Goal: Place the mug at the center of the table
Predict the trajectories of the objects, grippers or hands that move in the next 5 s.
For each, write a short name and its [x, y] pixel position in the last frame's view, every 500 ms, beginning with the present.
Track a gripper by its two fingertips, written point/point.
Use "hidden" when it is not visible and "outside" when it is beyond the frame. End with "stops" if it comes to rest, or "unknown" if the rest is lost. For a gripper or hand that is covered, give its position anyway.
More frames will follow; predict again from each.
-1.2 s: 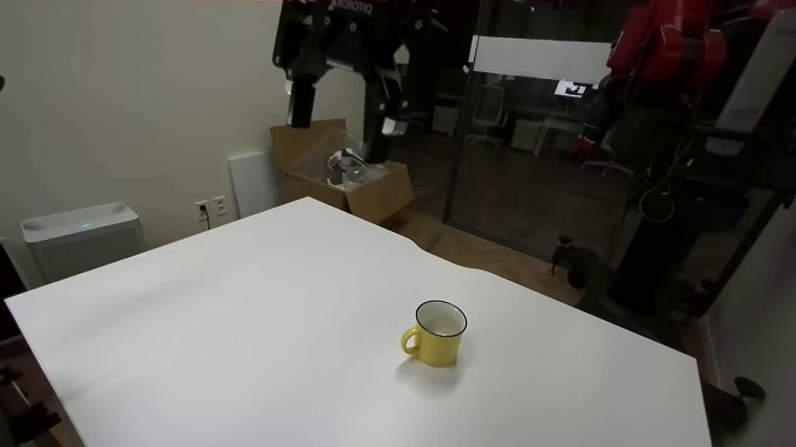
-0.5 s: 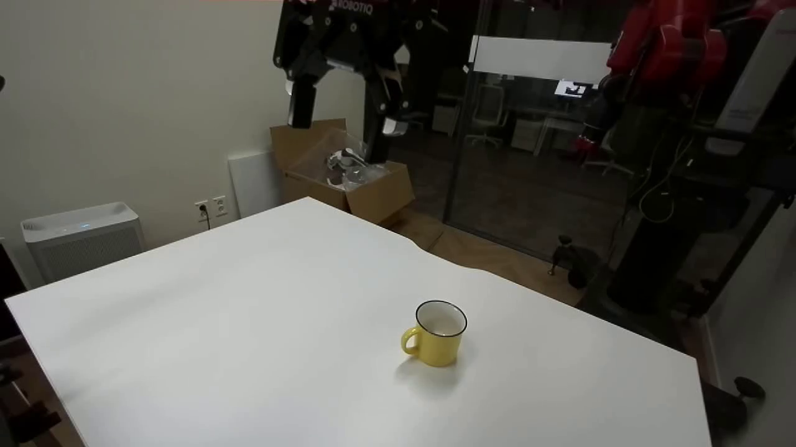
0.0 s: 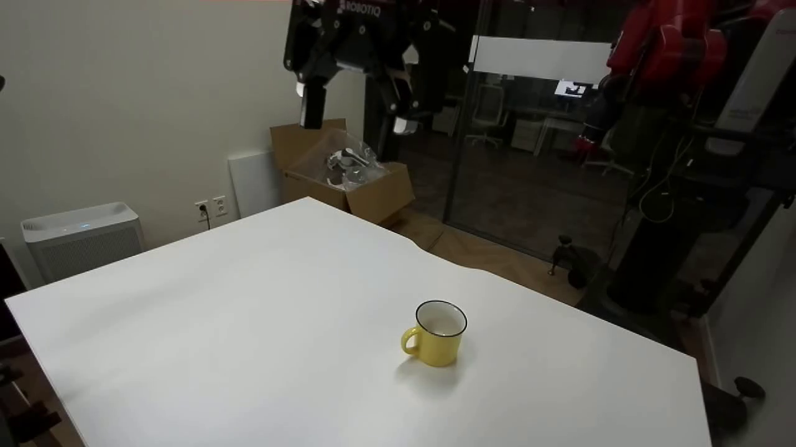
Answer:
gripper: [385, 160]/[316, 129] [466, 200]/[405, 184] [450, 283]/[398, 270] [449, 285]/[399, 274] [445, 297]/[404, 277] [445, 306]/[404, 285] [441, 322]/[400, 303] [444, 336]/[406, 324] [438, 328]/[422, 323] [431, 324]/[427, 323] [429, 324]/[425, 323]

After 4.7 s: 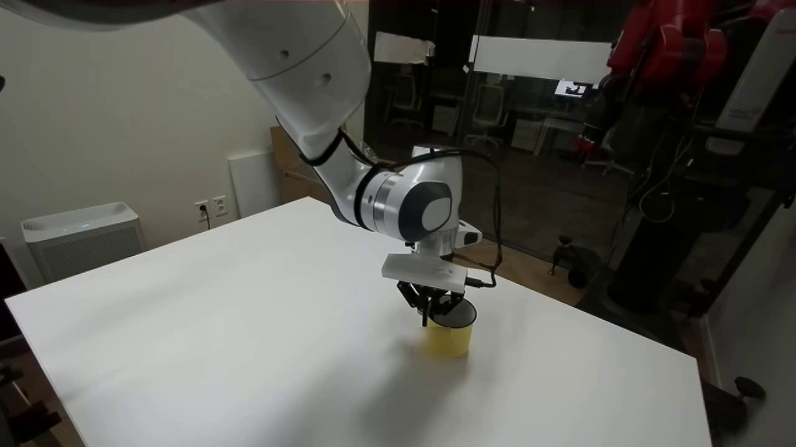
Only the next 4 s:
yellow mug: [450, 328] [435, 320] [405, 314] [378, 314] [359, 322] [340, 325] [333, 328] stops
gripper: [431, 324]/[427, 323] [421, 318]/[417, 317] [377, 298]/[373, 297] [368, 311]/[365, 309] [351, 313]/[348, 311] [333, 315]/[331, 312] [330, 320]/[321, 307] [339, 320]/[319, 295] [330, 300]/[304, 275]

